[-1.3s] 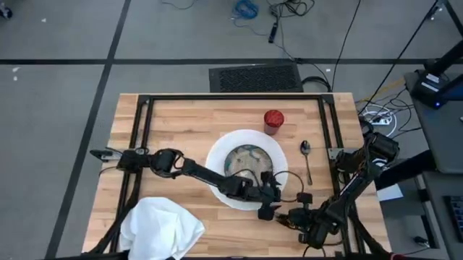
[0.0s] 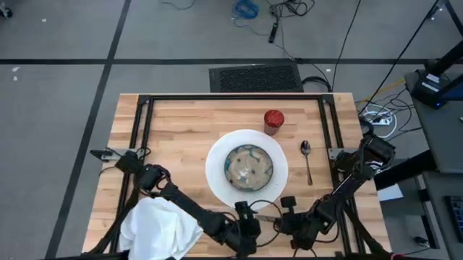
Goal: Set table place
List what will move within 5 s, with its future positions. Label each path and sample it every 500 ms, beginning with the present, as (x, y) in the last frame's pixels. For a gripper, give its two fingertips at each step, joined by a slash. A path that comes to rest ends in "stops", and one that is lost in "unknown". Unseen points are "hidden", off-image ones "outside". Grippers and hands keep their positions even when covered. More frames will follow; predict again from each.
left gripper: (258, 212)/(258, 225) (262, 212)/(261, 223) (265, 211)/(265, 221) (266, 211)/(266, 219) (260, 214)/(260, 219) (260, 214)/(260, 219) (260, 214)/(260, 218) (261, 214)/(261, 218) (264, 213)/(264, 217) (268, 212)/(268, 215) (268, 214)/(268, 218)
right gripper: (274, 222)/(274, 218) (279, 220)/(279, 216) (283, 218)/(283, 214) (286, 217)/(286, 213) (283, 216)/(283, 213) (283, 216)/(283, 211) (284, 216)/(283, 210) (284, 216)/(283, 209) (284, 216)/(283, 209) (283, 216)/(282, 210) (284, 219)/(283, 214)

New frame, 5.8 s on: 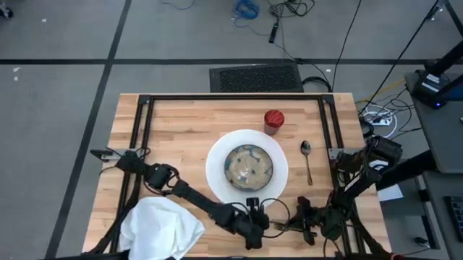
metal table knife: (273, 222) (275, 218) (273, 213) (269, 209) (270, 209) (270, 206) (267, 189) (284, 164) (298, 157) stops
left gripper: (268, 220)/(268, 224) (269, 216)/(269, 220) (270, 211)/(271, 215) (269, 207)/(272, 209) (269, 205)/(273, 208) (262, 201)/(277, 207) (253, 198)/(272, 203) (225, 192)/(247, 193) (211, 193)/(238, 189) (214, 192)/(241, 190) (215, 192)/(241, 191)
right gripper: (286, 226)/(286, 222) (288, 219)/(288, 216) (285, 216)/(285, 211) (280, 214)/(280, 206) (279, 211)/(279, 207) (278, 209)/(278, 206) (278, 194)/(279, 192) (287, 168)/(289, 166) (296, 156)/(299, 156) stops

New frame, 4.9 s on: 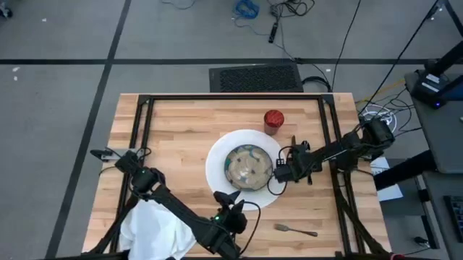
left gripper: (215, 192)/(241, 191) (215, 192)/(241, 191) (215, 192)/(241, 191) (215, 192)/(241, 191) (215, 192)/(241, 191) (215, 192)/(240, 191) (214, 193)/(240, 192) (211, 193)/(236, 192) (207, 191)/(230, 190) (209, 187)/(226, 190) (210, 183)/(223, 189)
right gripper: (294, 158)/(297, 158) (294, 160)/(297, 160) (295, 163)/(298, 163) (296, 161)/(299, 161) (296, 160)/(301, 160) (294, 160)/(302, 160) (292, 155)/(300, 155) (283, 143)/(293, 140) (272, 133)/(285, 129) (269, 129)/(284, 127) (267, 125)/(283, 125)

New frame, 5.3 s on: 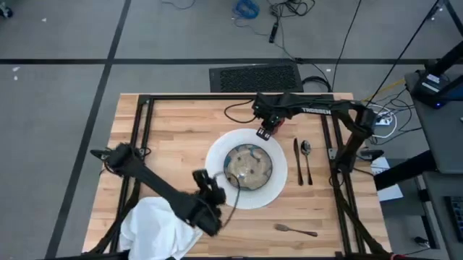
white plate: (246, 168) (246, 168) (243, 168) (236, 168) (238, 168) stops
patterned ceramic bowl: (247, 167) (247, 167) (245, 167) (237, 166) (239, 167) stops
red cup: (273, 122) hidden hidden hidden hidden hidden hidden (290, 115) stops
left gripper: (211, 181)/(221, 188) (212, 162)/(215, 168) (211, 156)/(212, 160) (205, 155)/(205, 159) (207, 157)/(208, 160) (208, 155)/(209, 162) (208, 152)/(209, 165) (200, 166)/(201, 186) (177, 209)/(178, 231) (175, 226)/(174, 246) (179, 233)/(179, 243)
right gripper: (265, 122)/(283, 123) (275, 115)/(293, 117) (284, 113)/(301, 116) (281, 113)/(299, 116) (281, 114)/(299, 117) (281, 114)/(300, 117) (280, 112)/(300, 117) (279, 126)/(288, 117) (254, 191)/(255, 177) (239, 231)/(238, 219) (233, 246)/(231, 234)

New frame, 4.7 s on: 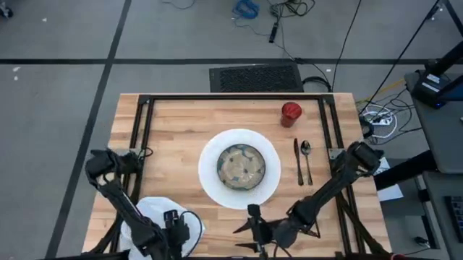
white cloth napkin: (160, 229) (161, 230) (175, 224) (192, 198) (202, 173) (204, 152) (208, 137) (214, 134) (214, 136) stops
left gripper: (176, 230)/(174, 249) (182, 235)/(182, 239) (192, 204)/(193, 207) (198, 170)/(199, 172) (202, 141)/(202, 144) (201, 121)/(202, 124) (201, 108)/(202, 111) (203, 106)/(204, 109) (204, 108)/(205, 110) (206, 108)/(207, 110) (208, 108)/(209, 110)
right gripper: (235, 245)/(233, 233) (231, 247)/(230, 235) (222, 222)/(224, 211) (222, 205)/(226, 195) (222, 189)/(227, 180) (222, 177)/(226, 169) (222, 161)/(228, 154) (227, 144)/(236, 138) (232, 139)/(239, 134) (226, 147)/(232, 139) (221, 154)/(226, 145)

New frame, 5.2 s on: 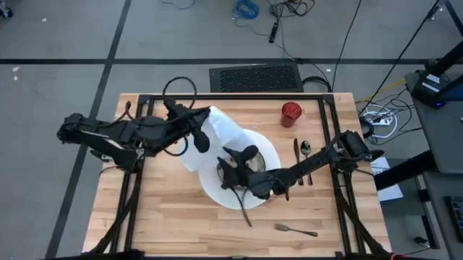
white cloth napkin: (216, 139) (224, 142) (228, 157) (222, 149) (223, 151) (226, 159) (228, 161) (231, 161) (233, 161) (236, 163) (239, 165)
left gripper: (209, 108)/(210, 110) (212, 119)/(213, 122) (211, 125)/(211, 128) (208, 120)/(208, 123) (208, 125)/(208, 128) (208, 129)/(208, 132) (210, 132)/(210, 135) (209, 134)/(209, 137) (208, 138)/(208, 141) (206, 148)/(206, 151) (203, 157)/(204, 160)
right gripper: (218, 157)/(223, 147) (231, 173)/(234, 166) (232, 170)/(238, 168) (227, 174)/(234, 164) (227, 182)/(236, 171) (230, 190)/(244, 178) (229, 193)/(244, 183) (225, 190)/(243, 183) (224, 186)/(242, 182) (232, 180)/(242, 177) (239, 173)/(242, 173)

